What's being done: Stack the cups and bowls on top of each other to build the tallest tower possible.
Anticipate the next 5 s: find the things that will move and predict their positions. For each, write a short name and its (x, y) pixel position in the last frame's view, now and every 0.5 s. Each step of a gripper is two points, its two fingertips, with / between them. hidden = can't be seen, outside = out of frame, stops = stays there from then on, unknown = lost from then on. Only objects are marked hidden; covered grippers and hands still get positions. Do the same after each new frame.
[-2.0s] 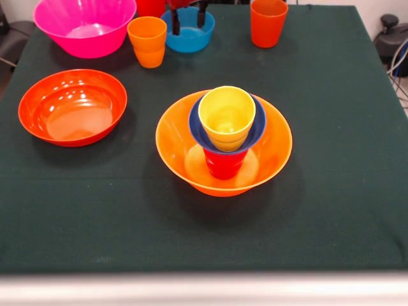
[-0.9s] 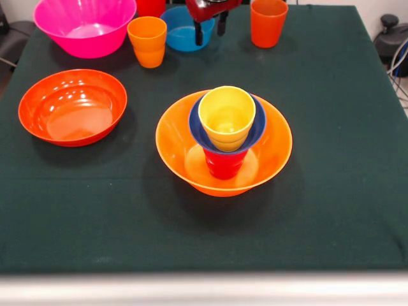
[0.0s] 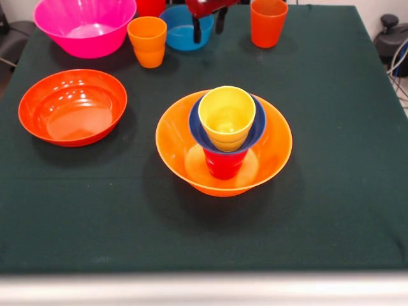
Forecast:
translucent light blue bowl: (187, 28) (187, 28) (187, 28) (187, 28) (187, 28) (187, 28) (186, 28) (183, 28) (183, 25) (184, 13) (182, 7)
gripper: (219, 33)/(203, 40) (222, 28)/(205, 35) (220, 27)/(203, 32) (217, 20)/(200, 24) (219, 16)/(201, 19) (224, 21)/(206, 24) (218, 25)/(208, 27) (210, 25)/(210, 25) (207, 20)/(207, 20) outside outside

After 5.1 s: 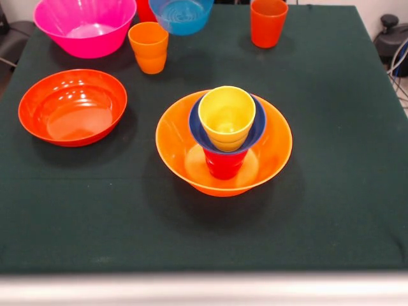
translucent light blue bowl: (181, 6) (177, 1) (175, 0) (193, 27) (204, 48) (206, 49) (207, 44) (206, 35) (205, 30) (210, 48) (216, 75)
gripper: outside outside outside (227, 18)/(227, 18) (240, 39)/(240, 39) (242, 40)/(242, 40) (246, 34)/(246, 34) (247, 17)/(247, 17) (248, 18)/(248, 18) (252, 38)/(252, 38) (258, 63)/(258, 63)

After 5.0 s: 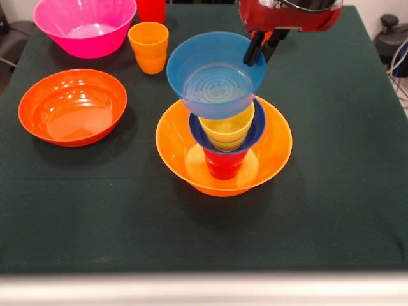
translucent light blue bowl: (216, 75) (224, 84) (229, 84) (229, 84) (229, 84) (229, 84) (228, 84) (228, 89) (228, 105) stops
gripper: (258, 63)/(258, 63) (266, 72)/(266, 72) (271, 72)/(271, 72) (271, 72)/(271, 72) (271, 72)/(271, 72) (270, 72)/(270, 72) (269, 72)/(269, 72) (269, 73)/(269, 73) (282, 73)/(253, 74) stops

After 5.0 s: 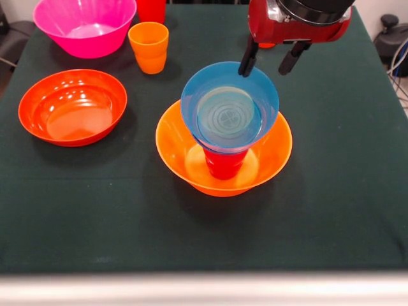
translucent light blue bowl: (229, 107) (229, 110) (197, 238) (181, 229) stops
yellow cup: (226, 118) (226, 119) (222, 119) (225, 118) (225, 118) (225, 118) (225, 118) (231, 121) (238, 125) (236, 125) (233, 125)
gripper: (281, 73)/(252, 74) (282, 68)/(253, 69) (287, 36)/(255, 36) (293, 9)/(258, 7) (290, 6)/(255, 4) (278, 44)/(244, 42) (255, 87)/(224, 87) (255, 129)/(225, 130) (256, 151)/(226, 152) stops

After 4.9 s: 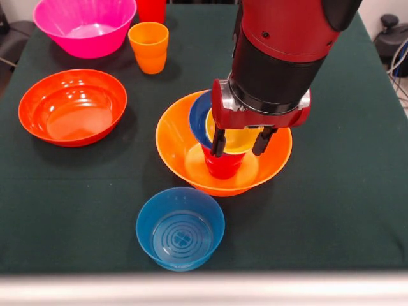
gripper: (255, 154)/(225, 155) (253, 144)/(223, 145) (247, 98)/(215, 98) (245, 85)/(213, 84) (232, 128)/(232, 128) (237, 138)/(237, 138) (234, 112)/(234, 112) (235, 112)/(235, 112) (237, 116)/(237, 116) stops

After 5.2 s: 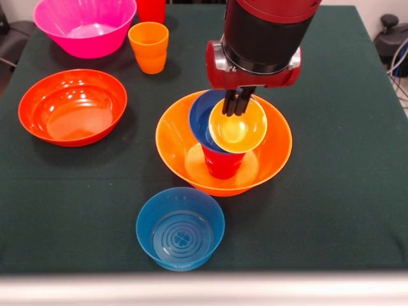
yellow cup: (238, 124) (237, 119) (233, 115) (233, 115) (231, 115) (226, 115) stops
gripper: (236, 114)/(236, 114) (234, 106)/(234, 106) (232, 98)/(232, 98) (230, 98)/(230, 98) (227, 96)/(227, 96) (220, 86)/(220, 86) (215, 77)/(215, 77) (209, 68)/(209, 68) (194, 68)/(194, 68) (167, 97)/(167, 97) (152, 117)/(152, 117)

